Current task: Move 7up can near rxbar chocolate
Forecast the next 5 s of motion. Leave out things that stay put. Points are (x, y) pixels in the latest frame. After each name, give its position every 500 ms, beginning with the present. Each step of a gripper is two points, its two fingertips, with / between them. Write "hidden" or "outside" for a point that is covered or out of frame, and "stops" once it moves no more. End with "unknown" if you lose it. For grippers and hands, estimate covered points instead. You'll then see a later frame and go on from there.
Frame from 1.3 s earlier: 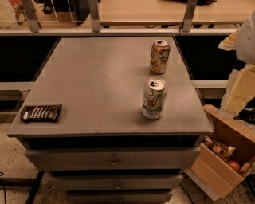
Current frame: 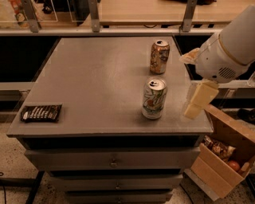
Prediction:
white and green 7up can: (154, 98) (154, 98) (154, 98) (153, 99) (154, 99) (135, 92) (108, 87) (98, 84) (96, 83) (81, 78) (71, 76)
robot gripper: (186, 117)/(180, 59) (167, 118)/(163, 63) (153, 115)/(150, 71) (147, 106)/(146, 81) (147, 105)/(146, 81) (129, 98)/(126, 75) (103, 90)/(98, 73) (94, 87)/(88, 70) (92, 86)/(86, 69) (77, 82)/(70, 64) (67, 81)/(58, 62)

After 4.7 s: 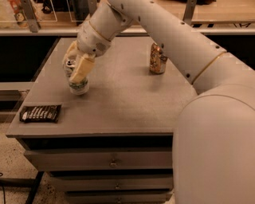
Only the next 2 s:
white and green 7up can: (76, 76) (69, 77) (66, 80) (63, 82) (61, 82)
robot gripper: (72, 81)/(64, 63) (65, 82)/(57, 63) (61, 85)/(53, 66) (58, 87)/(49, 68) (57, 88)/(47, 67)

